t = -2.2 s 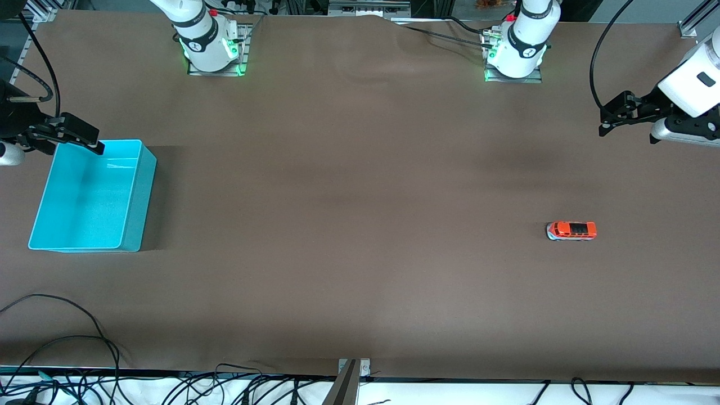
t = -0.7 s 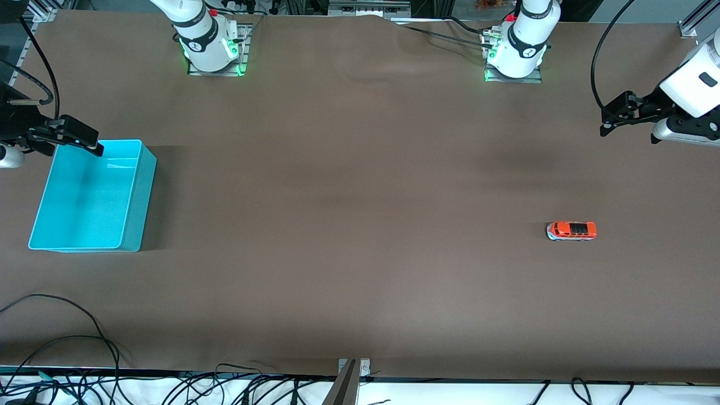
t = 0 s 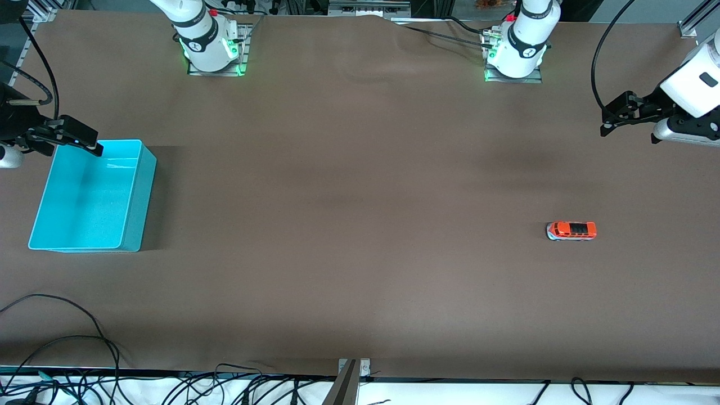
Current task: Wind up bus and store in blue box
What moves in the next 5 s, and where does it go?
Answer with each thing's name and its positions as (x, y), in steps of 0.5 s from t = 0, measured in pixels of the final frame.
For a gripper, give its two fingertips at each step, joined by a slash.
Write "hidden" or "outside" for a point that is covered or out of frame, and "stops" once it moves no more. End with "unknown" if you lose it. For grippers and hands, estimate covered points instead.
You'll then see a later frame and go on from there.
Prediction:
robot's left gripper: (604, 132)/(650, 139) (604, 132)/(650, 139) (604, 132)/(650, 138) (604, 132)/(650, 138) (604, 132)/(650, 138) (598, 137)/(643, 146) (606, 140)/(643, 164) (619, 168)/(650, 198) (594, 207)/(607, 239) (581, 217)/(588, 248) (575, 217)/(578, 247)

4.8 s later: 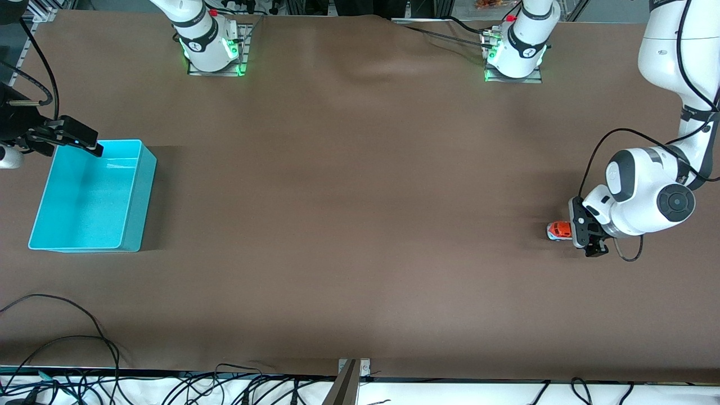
orange toy bus: (571, 231) (571, 231) (553, 232) (537, 232) (534, 231) (553, 231) (575, 229) (589, 227) (601, 226) (610, 224) (620, 223)
robot's left gripper: (576, 217)/(580, 246) (573, 219)/(575, 244) (569, 223)/(571, 240) (536, 225)/(536, 241) (532, 222)/(532, 238) (554, 222)/(555, 239) (575, 220)/(577, 237) (589, 219)/(591, 235) (602, 218)/(604, 234) (612, 217)/(614, 233) (620, 215)/(622, 231)

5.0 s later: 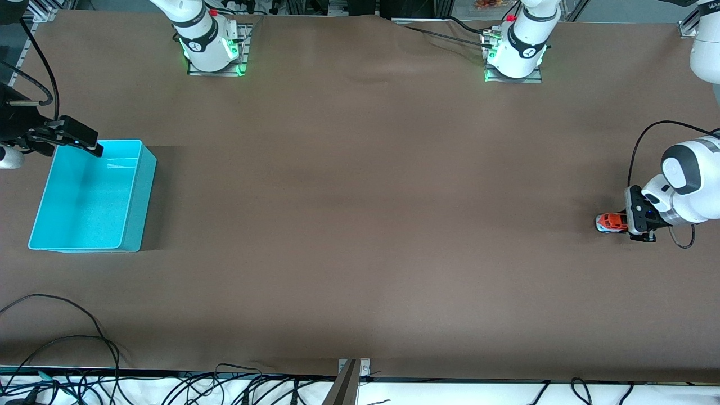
orange toy bus: (620, 223) (621, 223) (622, 222) (578, 222) (477, 223) (349, 224) (218, 226) (165, 227) stops
robot's left gripper: (620, 215)/(622, 231) (622, 215)/(624, 231) (622, 204)/(626, 231) (635, 201)/(639, 230) (647, 193)/(657, 227) (618, 191)/(636, 226) (610, 192)/(640, 225) (607, 195)/(646, 223) (603, 192)/(645, 207) (597, 176)/(642, 186) (598, 161)/(642, 169)
robot's right gripper: (54, 152)/(99, 152) (54, 152)/(99, 152) (54, 152)/(99, 152) (54, 152)/(99, 152) (54, 152)/(99, 152) (54, 152)/(99, 152) (55, 152)/(100, 152) (55, 152)/(99, 152) (57, 153)/(101, 153) (72, 164)/(114, 165) (101, 182)/(139, 183)

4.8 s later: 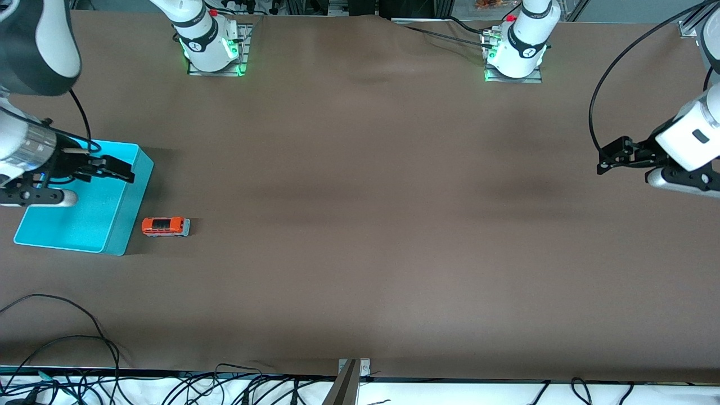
orange toy bus: (165, 227) (165, 227) (165, 227) (165, 227) (165, 227) (165, 227) (164, 227) (161, 227) (143, 220) (110, 196) (99, 188)
robot's left gripper: (600, 170)/(644, 177) (594, 154)/(639, 163) (591, 153)/(636, 161) (594, 154)/(638, 163) (598, 142)/(645, 151) (591, 139)/(637, 146) (583, 138)/(626, 147) stops
robot's right gripper: (91, 178)/(130, 178) (109, 185)/(146, 185) (127, 194)/(161, 195) (132, 200)/(162, 208) (149, 205)/(171, 222) (156, 215)/(167, 239) (161, 215)/(169, 238) (164, 220)/(167, 235) (145, 218)/(150, 233) (111, 188)/(126, 198) (74, 175)/(93, 179)

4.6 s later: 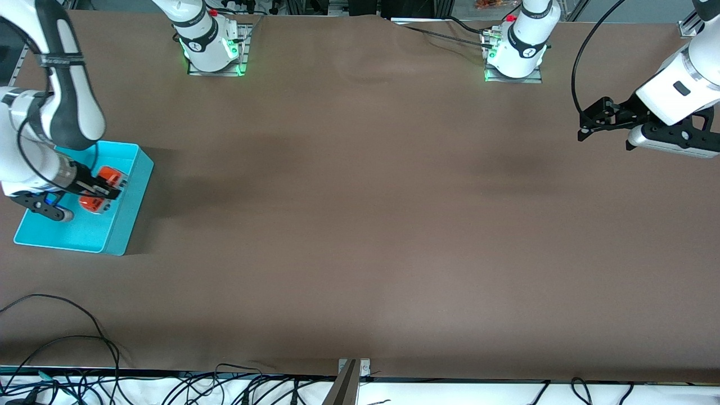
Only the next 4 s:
robot's right gripper: (100, 185)/(117, 193) (75, 175)/(94, 180) (88, 179)/(105, 183) (79, 178)/(106, 184) (43, 161)/(80, 169) (58, 154)/(98, 160) (112, 160)/(150, 166) (88, 152)/(129, 157) (90, 152)/(131, 156)

